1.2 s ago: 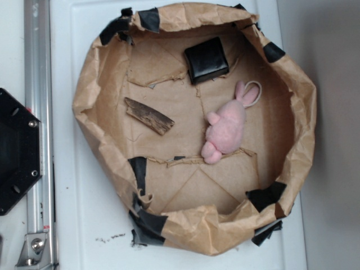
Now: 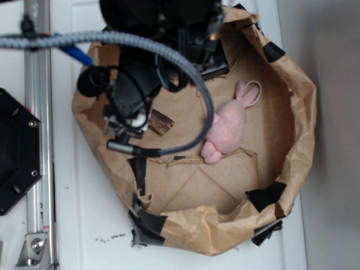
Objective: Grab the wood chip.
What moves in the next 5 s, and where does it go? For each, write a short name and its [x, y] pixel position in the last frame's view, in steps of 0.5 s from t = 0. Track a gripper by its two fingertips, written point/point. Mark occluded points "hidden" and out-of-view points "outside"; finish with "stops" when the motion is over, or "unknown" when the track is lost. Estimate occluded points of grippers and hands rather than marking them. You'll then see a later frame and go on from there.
robot's right gripper: [165, 48]/[146, 111] [173, 51]/[151, 104] [169, 84]/[147, 132] [149, 93]/[127, 137] [145, 95]/[127, 139] [156, 86]/[141, 130] [163, 75]/[147, 117] [165, 84]/[155, 111] [169, 88]/[153, 129] [166, 94]/[148, 137] [172, 101]/[157, 143]

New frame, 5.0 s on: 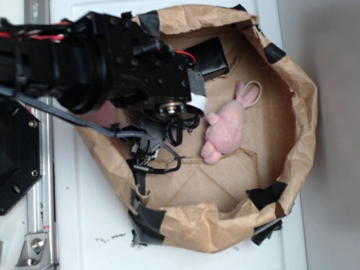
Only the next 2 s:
robot's right gripper: [172, 101]/[157, 143] [170, 107]/[158, 140] [168, 109]/[159, 134] [174, 105]/[166, 132] [215, 84]/[209, 119]

